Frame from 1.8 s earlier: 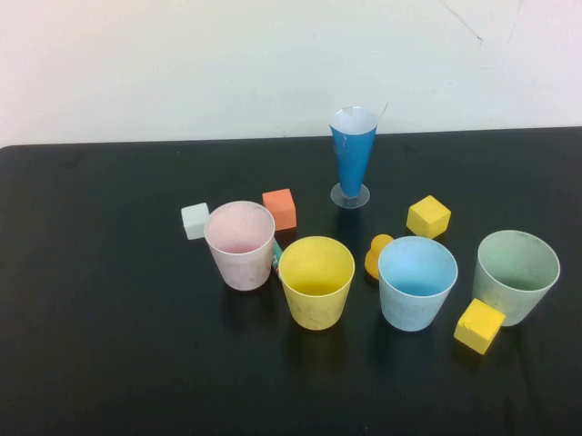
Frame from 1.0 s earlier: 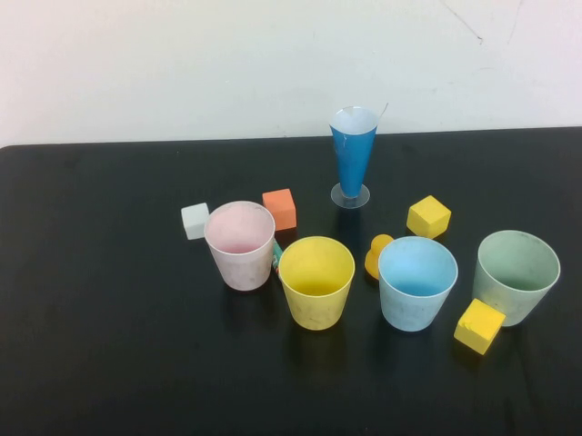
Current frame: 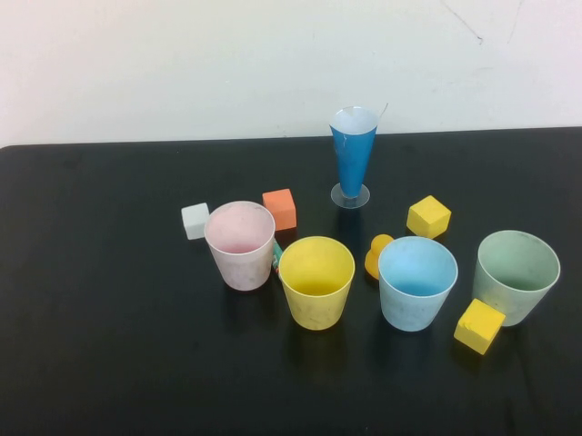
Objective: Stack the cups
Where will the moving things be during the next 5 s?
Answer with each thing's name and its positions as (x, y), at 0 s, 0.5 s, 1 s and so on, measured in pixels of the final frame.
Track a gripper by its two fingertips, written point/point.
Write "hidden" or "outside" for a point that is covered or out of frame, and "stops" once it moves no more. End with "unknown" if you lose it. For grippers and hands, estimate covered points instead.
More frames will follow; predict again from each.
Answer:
pink cup: (240, 245) (240, 245) (240, 245) (240, 245) (240, 245) (240, 245) (236, 246) (232, 215) (259, 214) (296, 239) (303, 241)
robot's left gripper: outside outside outside outside (70, 199)/(106, 195) (176, 191)/(215, 198) (194, 226)/(230, 234) (220, 249)/(222, 249) (279, 207)/(281, 208) (287, 228)/(288, 229) (287, 226)/(295, 232)

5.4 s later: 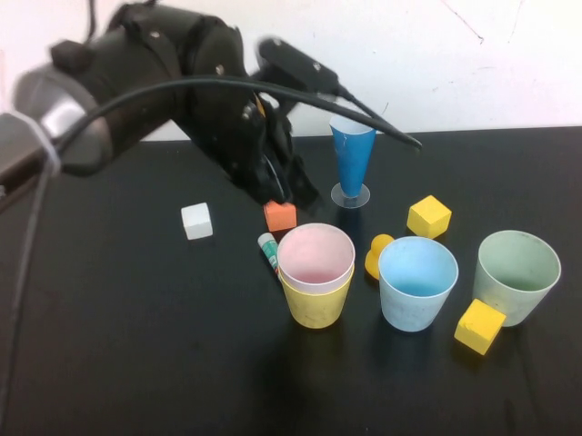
light blue cup: (416, 282) (416, 282) (416, 282) (416, 282) (416, 282) (416, 282) (416, 282) (418, 284) (417, 287) (401, 260) (347, 170)
green cup: (515, 277) (515, 277) (515, 277) (515, 277) (516, 270) (519, 253) (476, 207) (432, 251) (420, 276) (406, 245) (355, 154)
robot's left gripper: (281, 189)/(288, 194) (134, 15)/(135, 16) (98, 242)/(99, 242) (119, 305)/(119, 306) (121, 306)/(121, 306) (121, 298)/(122, 298) (121, 289)/(121, 289) (121, 289)/(121, 289) (121, 287)/(121, 288) stops
robot's right gripper: outside outside (577, 322)/(577, 322) (510, 231)/(525, 207) (520, 259)/(542, 227) (520, 236)/(522, 233) (461, 193)/(462, 191) (433, 228)/(434, 222) (411, 258)/(418, 243) (419, 238)/(420, 235) (325, 137)/(327, 134)

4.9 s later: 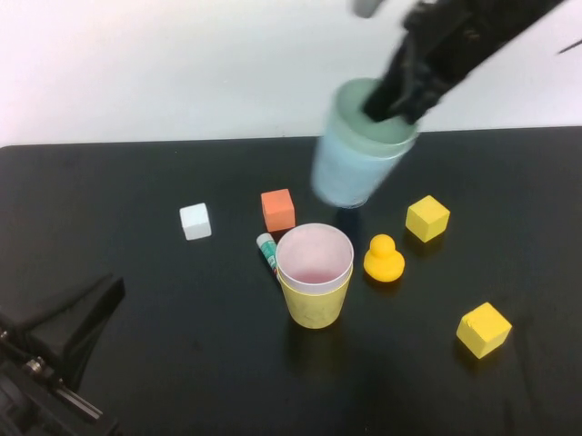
pink cup: (316, 269) (302, 269) (302, 276) stops
yellow cup: (316, 282) (302, 282) (302, 289) stops
light blue cup: (358, 154) (304, 233) (302, 266) stops
green cup: (367, 137) (306, 220) (301, 256) stops
robot's left gripper: (121, 285)/(121, 286) (121, 283)/(121, 283) (121, 282)/(121, 282) (115, 300)/(116, 300) (125, 302)/(125, 302) (128, 293)/(128, 293) (128, 296)/(129, 296) outside outside stops
robot's right gripper: (364, 115)/(366, 111) (305, 203)/(306, 199) (303, 191)/(310, 176) (547, 68)/(547, 67) outside outside outside stops

